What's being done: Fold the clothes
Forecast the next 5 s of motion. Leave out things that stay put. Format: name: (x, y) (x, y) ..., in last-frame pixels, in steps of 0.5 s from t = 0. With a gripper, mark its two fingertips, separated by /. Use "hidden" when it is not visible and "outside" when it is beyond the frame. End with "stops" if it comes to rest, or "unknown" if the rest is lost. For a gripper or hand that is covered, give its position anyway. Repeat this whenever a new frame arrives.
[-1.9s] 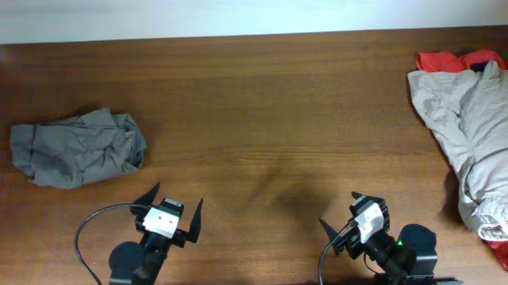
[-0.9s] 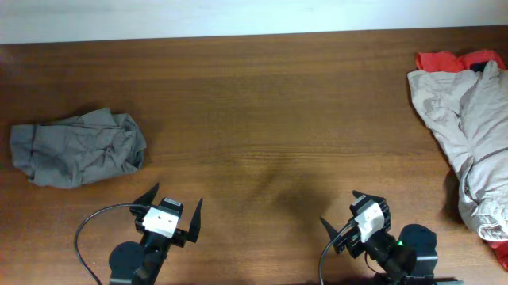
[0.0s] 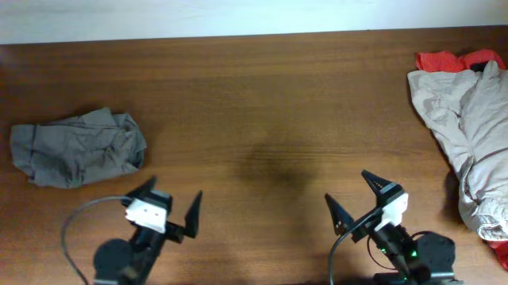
beige shorts: (473, 142) (473, 142) (473, 142) (473, 142) (473, 139) (472, 131) (472, 122) (421, 131) (333, 146) (333, 132) (333, 123)
red garment: (479, 152) (479, 152) (479, 152) (479, 152) (478, 151) (474, 150) (471, 148) (468, 146) stops
robot's left gripper: (154, 175)/(197, 190) (148, 130)/(193, 139) (171, 130)/(210, 134) (173, 133)/(211, 136) (173, 133)/(211, 135) (173, 135)/(211, 138) (174, 133)/(212, 136) (174, 131)/(212, 134) (185, 131)/(220, 136) (214, 124)/(240, 140) (273, 133)/(296, 168)
robot's right gripper: (329, 195)/(364, 172) (339, 158)/(374, 150) (397, 141)/(435, 165) (479, 186)/(504, 226) (471, 212)/(484, 245) (480, 207)/(488, 230) (468, 183)/(468, 184) (454, 80)/(454, 80) (347, 82)/(347, 82) (349, 59)/(350, 59) (343, 50)/(343, 50)

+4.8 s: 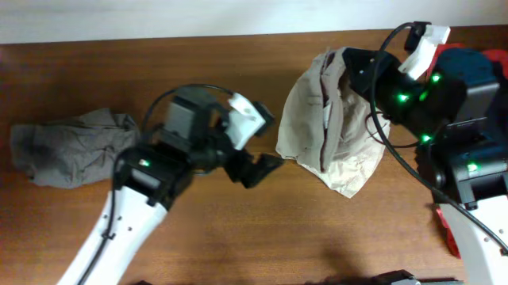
beige shorts: (333, 123) (332, 122) (330, 121) (321, 120) (303, 120) (287, 119) (273, 118) (267, 118) (272, 120) (291, 126) (355, 151)
robot's left gripper: (257, 129)/(281, 160) (283, 136)/(306, 175) (296, 139)/(317, 178) (271, 118)/(273, 119) (233, 81)/(235, 82) (206, 63)/(208, 64) (205, 65)/(207, 66) (205, 65)/(207, 66) (198, 65)/(201, 66) (173, 59)/(187, 63) (163, 66)/(177, 72)
robot's right gripper: (346, 52)/(346, 52) (343, 46)/(343, 47) (330, 47)/(330, 47) (332, 78)/(332, 78) (337, 111)/(344, 111) (325, 147)/(363, 139) (280, 164)/(303, 167) (271, 185)/(296, 189) (307, 187)/(307, 187) (403, 139)/(403, 139) (458, 111)/(458, 111)

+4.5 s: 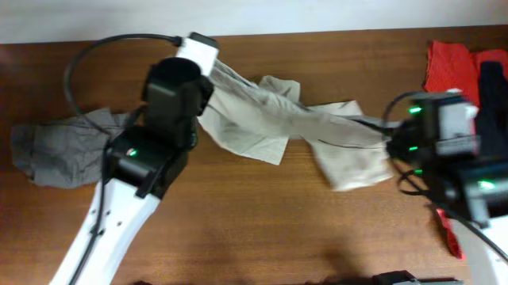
beige shorts: (294, 127) (359, 153) (381, 162) (381, 161) (381, 161) (381, 160) (372, 154) (341, 138) (310, 130) (302, 111) (299, 95)
robot's left gripper: (169, 58)/(184, 62) (169, 71)/(185, 77) (258, 144)/(271, 155) (285, 181)/(297, 192) (299, 182)/(311, 200) (298, 179)/(302, 184) (278, 167)/(278, 167) (217, 89)/(217, 89) (179, 55)/(179, 55) (176, 15)/(176, 15) outside
robot's right gripper: (411, 136)/(411, 136) (457, 112)/(458, 112) (451, 110)/(451, 110) (447, 107)/(448, 107) (448, 104)/(448, 104) (452, 106)/(452, 106) (453, 110)/(453, 111) (453, 121)/(453, 122) (466, 119)/(466, 119) (451, 66)/(452, 66) (425, 8)/(426, 8)

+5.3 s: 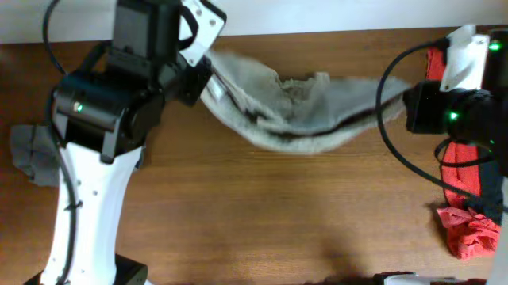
beige shorts: (295, 109) (282, 164) (282, 165) (282, 164) (280, 162) (278, 159) stops
robot's left gripper: (188, 52)/(194, 56) (176, 54)/(193, 66) (227, 72)/(234, 77) (245, 93)/(248, 95) (239, 102)/(241, 104) (202, 91)/(204, 92) (193, 55)/(208, 61) (138, 27)/(172, 39) (134, 76)/(158, 79) (136, 106)/(161, 112) (174, 133)/(198, 139)
robot's right gripper: (405, 96)/(409, 96) (393, 112)/(421, 113) (364, 101)/(380, 103) (345, 101)/(347, 101) (337, 109)/(337, 109) (358, 100)/(358, 100) (364, 76)/(372, 77) (405, 49)/(431, 50) (410, 89)/(440, 88) (447, 153)/(490, 141) (360, 148)/(409, 154)

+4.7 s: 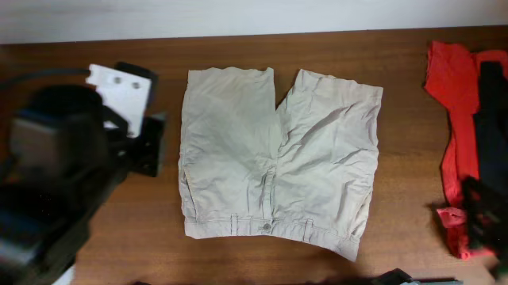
beige shorts: (277, 158) (277, 158) (277, 158) (277, 158) (270, 153) (267, 149) (268, 149) (268, 143) (267, 139) stops
robot's left gripper: (141, 107)/(166, 113) (186, 154)/(205, 157) (205, 178)/(205, 178) (204, 165)/(205, 165) (197, 137)/(198, 137) (182, 101)/(193, 101) (188, 134)/(188, 134) (191, 130)/(191, 130) (187, 96)/(189, 96) (181, 93)/(185, 93) (185, 103)/(187, 103)
robot's right gripper: (452, 170)/(496, 168) (340, 171)/(372, 174) (336, 155)/(340, 155) (349, 146)/(352, 146) (359, 173)/(359, 174) (341, 159)/(351, 163) (336, 123)/(345, 124) (333, 137)/(333, 137) (334, 173)/(334, 173) (341, 139)/(362, 146) (335, 142)/(359, 145)

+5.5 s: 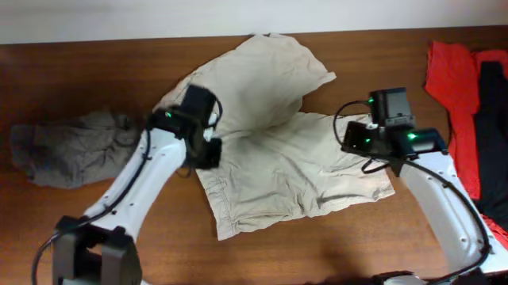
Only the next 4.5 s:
beige shorts: (265, 139) (265, 139) (265, 139) (265, 139) (265, 139) (262, 141) (254, 145) (246, 149) stops
robot's left gripper: (203, 160)/(210, 161) (215, 194)/(219, 194) (190, 215)/(190, 215) (198, 186)/(211, 185) (210, 187)/(227, 188) (216, 188)/(216, 188) (189, 194)/(190, 194) (172, 187)/(175, 186) (165, 158)/(174, 156) (184, 104)/(188, 104)
robot's right gripper: (347, 138)/(372, 144) (341, 147)/(363, 152) (342, 150)/(362, 155) (339, 155)/(360, 160) (338, 155)/(360, 160) (338, 154)/(360, 159) (347, 158)/(355, 160) (361, 186)/(367, 188) (328, 99)/(347, 102) (304, 99)/(309, 100)

